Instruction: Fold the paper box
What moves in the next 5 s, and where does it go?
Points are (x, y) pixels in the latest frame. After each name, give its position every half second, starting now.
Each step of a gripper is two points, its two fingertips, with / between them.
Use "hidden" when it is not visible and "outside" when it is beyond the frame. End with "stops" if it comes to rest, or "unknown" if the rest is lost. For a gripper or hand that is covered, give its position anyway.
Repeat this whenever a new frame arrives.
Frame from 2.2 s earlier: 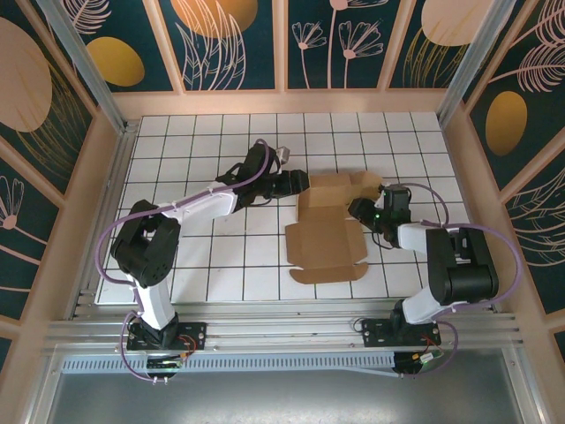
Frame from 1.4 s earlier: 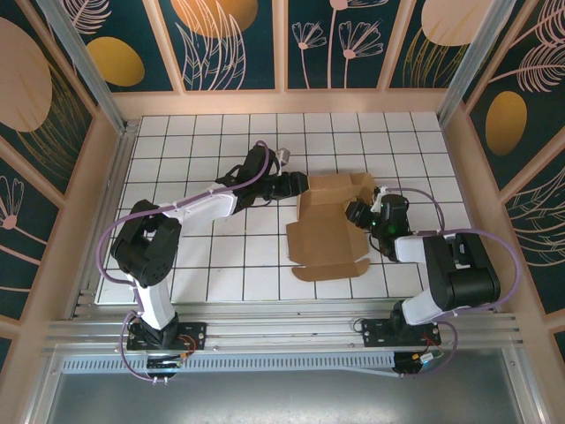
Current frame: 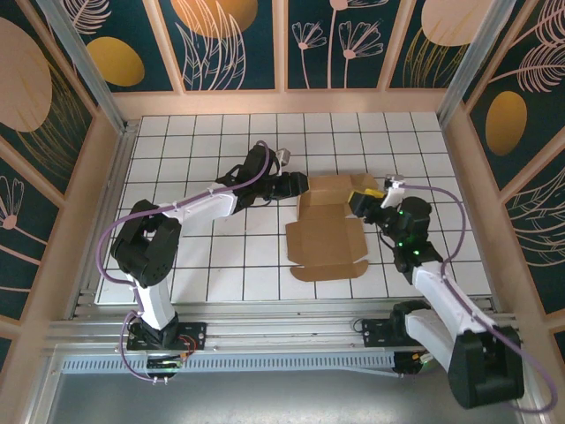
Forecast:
brown cardboard box: (328, 228) (329, 228) (330, 227) (331, 227) (332, 226) (333, 221) (318, 216) (311, 204) (311, 201) (315, 205) (315, 207)
robot's left gripper: (297, 188)/(308, 185) (297, 188)/(308, 185) (297, 189)/(308, 186) (300, 189)/(311, 186) (302, 189)/(312, 186) (301, 188)/(313, 185) (286, 179)/(302, 176) (329, 232)/(335, 233) (315, 226)/(318, 226) (323, 233)/(325, 233) (328, 232)/(329, 232)
robot's right gripper: (352, 192)/(365, 191) (362, 178)/(378, 177) (363, 191)/(373, 191) (368, 196)/(369, 197) (366, 198)/(368, 200) (361, 191)/(364, 194) (359, 197)/(362, 199) (359, 201)/(362, 202) (360, 201)/(363, 202) (359, 203)/(361, 204) (352, 202)/(354, 204)

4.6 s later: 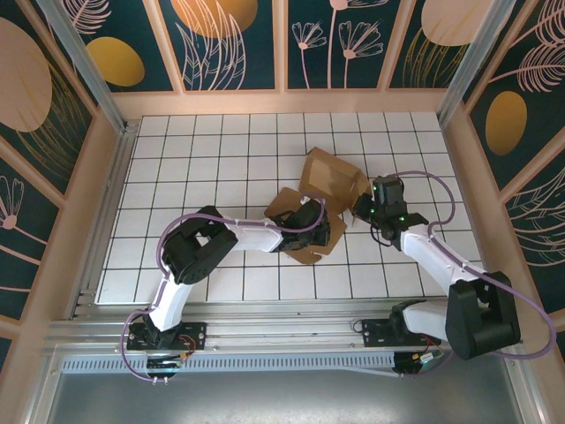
brown cardboard box: (316, 206) (314, 208) (311, 211) (308, 207) (305, 205) (304, 206) (304, 207) (309, 209) (315, 211) (316, 211) (320, 208)
robot's left gripper: (325, 233)/(327, 233) (328, 232)/(329, 232) (330, 232)/(331, 232) (311, 233)/(321, 234) (272, 138)/(288, 131) (287, 158)/(303, 154) (290, 163)/(300, 158) (292, 166)/(302, 161) stops
robot's right gripper: (358, 204)/(361, 205) (350, 202)/(352, 204) (337, 205)/(339, 207) (335, 203)/(337, 205) (334, 202)/(336, 204) (329, 200)/(332, 202) (322, 198)/(326, 201) (313, 192)/(325, 195) (351, 181)/(372, 177) (353, 205)/(368, 194) (330, 185)/(342, 173)

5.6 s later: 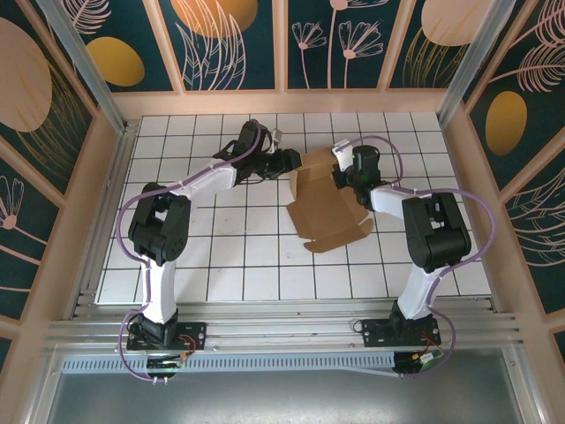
brown cardboard box: (327, 201) (323, 200) (334, 203) (345, 207) (354, 210) (353, 210) (352, 208) (348, 199) (337, 179) (326, 165) (324, 165)
robot's left gripper: (291, 169)/(301, 164) (287, 172)/(300, 165) (249, 138)/(273, 140) (219, 171)/(248, 188) (226, 177)/(253, 192) (252, 183)/(273, 201) (290, 209)/(297, 241) (279, 213)/(286, 247) (264, 199)/(284, 225) (236, 166)/(265, 168) (277, 122)/(296, 126)
robot's right gripper: (337, 164)/(338, 164) (331, 163)/(332, 162) (334, 162)/(335, 160) (314, 201)/(313, 198) (312, 230)/(305, 212) (306, 194)/(321, 182) (353, 246)/(367, 259) (339, 246)/(349, 259) (348, 211)/(361, 217) (347, 168)/(366, 172) (362, 145)/(378, 154)

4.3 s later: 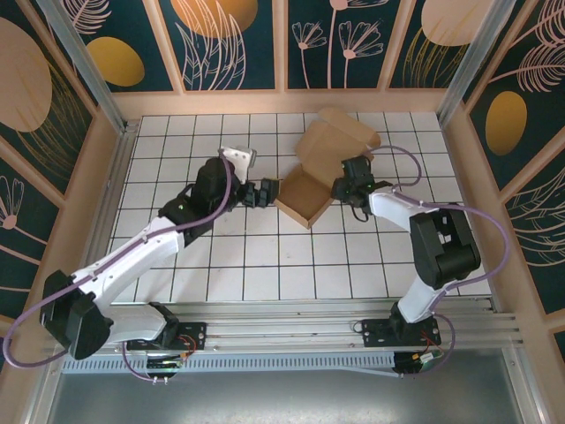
brown cardboard box: (327, 165) (325, 165) (323, 166) (322, 166) (320, 166) (319, 167) (326, 173) (320, 179) (321, 189) (327, 201) (328, 211)
robot's left gripper: (244, 171)/(274, 181) (265, 139)/(288, 142) (289, 129)/(303, 134) (292, 137)/(305, 142) (299, 150)/(302, 152) (295, 144)/(297, 145) (303, 153)/(303, 153) (297, 151)/(297, 151) (296, 169)/(296, 170) (302, 177)/(302, 177) (302, 188)/(304, 189)
robot's right gripper: (339, 190)/(354, 194) (375, 134)/(395, 144) (361, 159)/(368, 163) (355, 154)/(358, 155) (351, 149)/(354, 148) (349, 142)/(352, 142) (350, 151)/(356, 150) (343, 155)/(347, 155) (345, 175)/(349, 174) (348, 188)/(353, 188) (347, 199)/(352, 199)

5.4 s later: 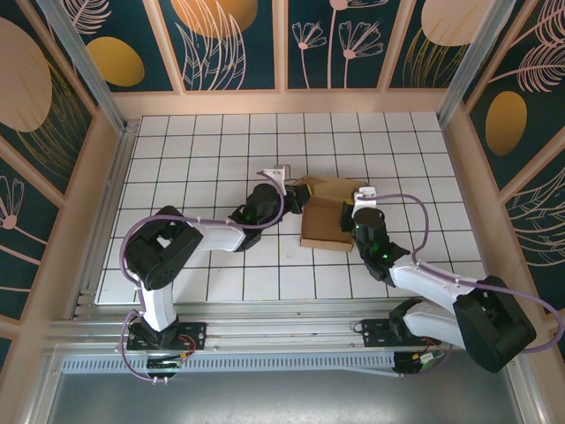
brown cardboard box: (329, 211) (331, 223) (333, 225) (335, 225) (338, 226) (344, 227) (347, 227) (349, 226) stops
robot's left gripper: (307, 187)/(309, 187) (307, 198)/(309, 198) (314, 200)/(316, 200) (315, 229)/(318, 229) (311, 237)/(314, 237) (313, 230)/(318, 230) (301, 227)/(308, 225) (308, 241)/(326, 233) (323, 236)/(332, 232) (323, 232)/(333, 230) (321, 228)/(323, 228)
robot's right gripper: (348, 201)/(353, 201) (348, 215)/(353, 215) (348, 219)/(354, 219) (343, 223)/(356, 223) (350, 214)/(375, 217) (354, 195)/(381, 204) (375, 164)/(404, 177) (372, 165)/(398, 176) (370, 167)/(396, 176) stops

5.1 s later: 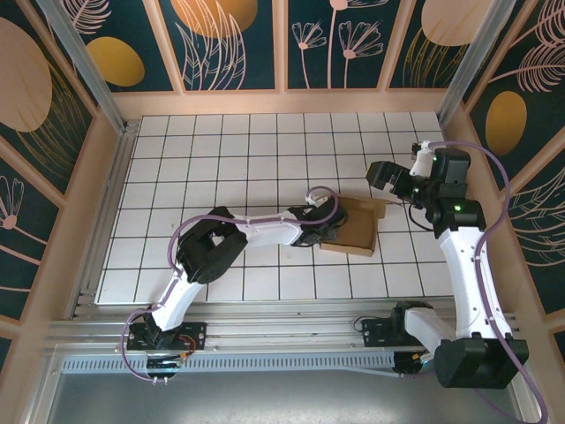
brown cardboard box: (351, 224) (348, 220) (347, 216) (351, 213) (352, 211) (350, 209) (348, 208) (347, 206) (347, 203) (345, 203) (342, 208)
robot's left gripper: (320, 228)/(323, 228) (315, 224)/(323, 224) (310, 216)/(327, 217) (316, 207)/(329, 209) (318, 210)/(329, 211) (321, 212)/(321, 213) (317, 210)/(321, 211) (315, 209)/(315, 210) (315, 210)/(316, 210) (302, 210)/(313, 214) (297, 204)/(310, 208)

